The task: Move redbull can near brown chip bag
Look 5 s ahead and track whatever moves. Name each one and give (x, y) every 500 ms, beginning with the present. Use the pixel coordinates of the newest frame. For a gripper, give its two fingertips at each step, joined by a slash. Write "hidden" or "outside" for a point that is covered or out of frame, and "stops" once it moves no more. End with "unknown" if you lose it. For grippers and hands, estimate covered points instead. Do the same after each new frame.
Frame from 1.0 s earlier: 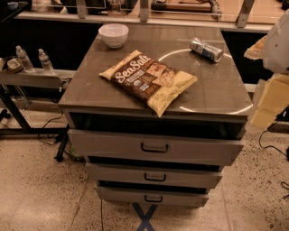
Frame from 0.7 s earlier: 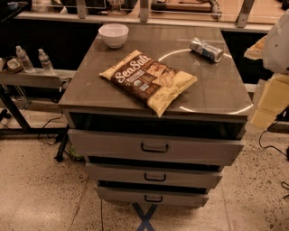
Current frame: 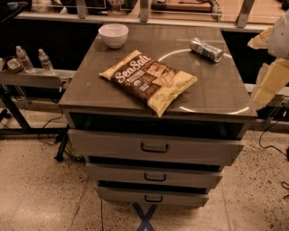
silver and blue Red Bull can: (206, 50) (206, 50) (206, 50) (206, 50) (206, 50) (206, 50) (206, 50) (206, 50) (204, 50) (197, 49) (187, 54)
robot gripper with yellow fingers: (253, 107)/(248, 44) (249, 97)/(250, 37) (245, 87)/(252, 30) (238, 77)/(250, 29) (225, 69)/(239, 38) (215, 63)/(230, 45) (209, 62)/(224, 46) (204, 61)/(217, 47) (205, 58)/(212, 49) (202, 58)/(209, 47) (196, 63)/(202, 48)

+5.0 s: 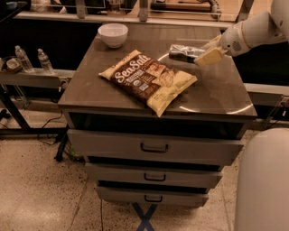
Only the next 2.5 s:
silver and blue Red Bull can: (187, 54) (184, 66) (182, 74) (185, 76) stops
brown Sea Salt chip bag: (149, 81) (148, 83) (146, 86) stops
robot gripper with yellow fingers: (196, 63)/(202, 48) (195, 74)/(196, 57) (193, 81)/(192, 64) (199, 92)/(190, 59) (205, 92)/(196, 49) (209, 89)/(202, 44)

